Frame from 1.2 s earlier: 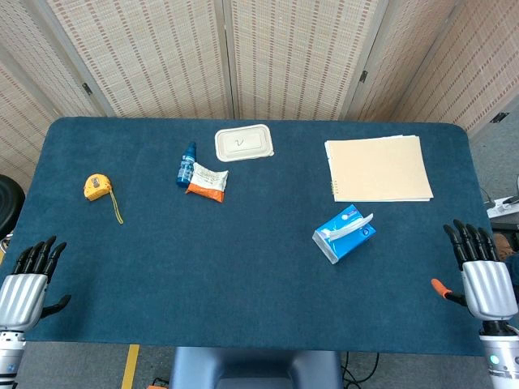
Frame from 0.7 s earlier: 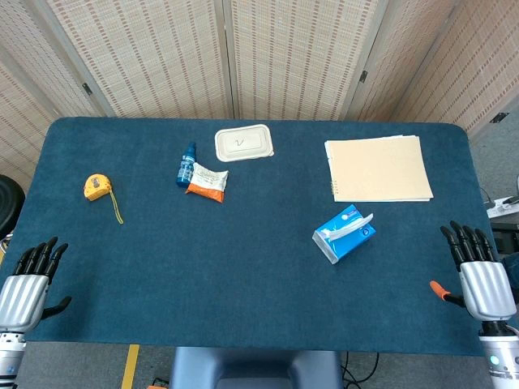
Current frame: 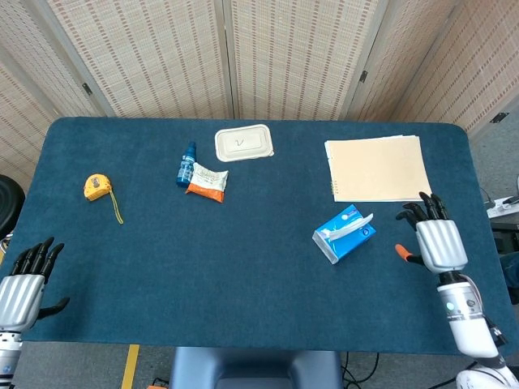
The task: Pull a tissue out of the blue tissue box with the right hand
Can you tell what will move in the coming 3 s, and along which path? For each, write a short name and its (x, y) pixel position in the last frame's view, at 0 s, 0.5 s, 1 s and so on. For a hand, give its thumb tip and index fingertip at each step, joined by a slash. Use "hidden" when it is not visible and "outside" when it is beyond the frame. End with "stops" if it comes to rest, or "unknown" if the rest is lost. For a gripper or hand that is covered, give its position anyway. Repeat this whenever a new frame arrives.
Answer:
white tissue: (348, 229) (348, 229) (347, 228) (347, 226) (354, 219) (364, 231) (368, 260)
right robot hand: (397, 246)/(397, 217) (359, 233)/(359, 213) (351, 232)/(348, 217) (351, 223)/(347, 216) (359, 214)/(355, 208) (375, 227)/(370, 221) (388, 257)/(383, 251)

